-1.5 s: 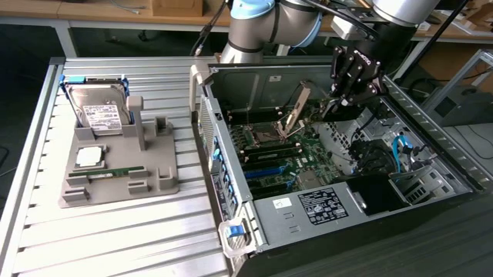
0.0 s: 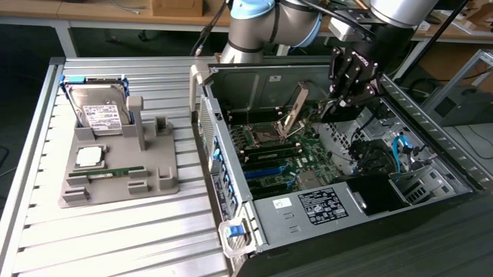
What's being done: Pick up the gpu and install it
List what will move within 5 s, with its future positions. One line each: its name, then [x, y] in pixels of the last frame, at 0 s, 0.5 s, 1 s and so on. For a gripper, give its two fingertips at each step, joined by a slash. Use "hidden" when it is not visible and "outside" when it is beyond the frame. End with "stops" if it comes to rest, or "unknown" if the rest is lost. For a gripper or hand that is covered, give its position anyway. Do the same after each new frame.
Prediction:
graphics card with metal bracket: [327, 111] [324, 112] [323, 113] [322, 113] [322, 114] [321, 115] [320, 115] [319, 116] [319, 117] stops
gripper: [330, 105]/[335, 111] [328, 107]/[332, 113] [326, 108]/[331, 114] [326, 109]/[330, 115] [325, 110]/[329, 116] [324, 111]/[328, 117] [323, 111]/[328, 118] [323, 112]/[327, 118] stops

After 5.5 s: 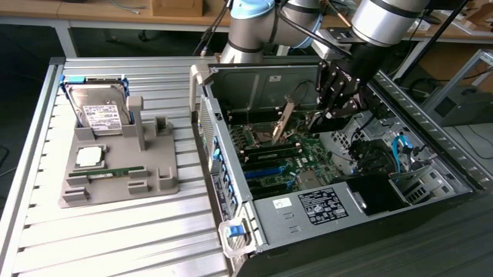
graphics card with metal bracket: [314, 120] [313, 121] [310, 123] [307, 125] [305, 126] [302, 127] [298, 128] [294, 130] [291, 132] [288, 135] [286, 139]
gripper: [317, 116]/[321, 122] [315, 117]/[319, 124] [313, 119]/[317, 125] [310, 121]/[313, 127] [307, 122]/[311, 128] [303, 123]/[307, 129] [299, 124]/[303, 130] [296, 126]/[300, 132] [293, 128]/[296, 135] [291, 132]/[294, 138] [288, 135]/[291, 142]

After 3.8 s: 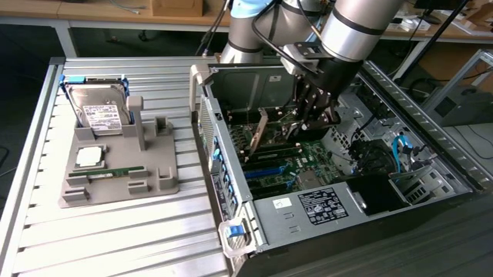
graphics card with metal bracket: [292, 131] [289, 134] [287, 137] [284, 141] [282, 144] [281, 146] [279, 148] [278, 150] stops
gripper: [294, 127]/[297, 134] [291, 130]/[295, 137] [289, 134]/[292, 140] [286, 137]/[289, 144] [285, 141]/[288, 147] [283, 144]/[287, 150] [281, 147]/[284, 154] [278, 148]/[281, 155] stops

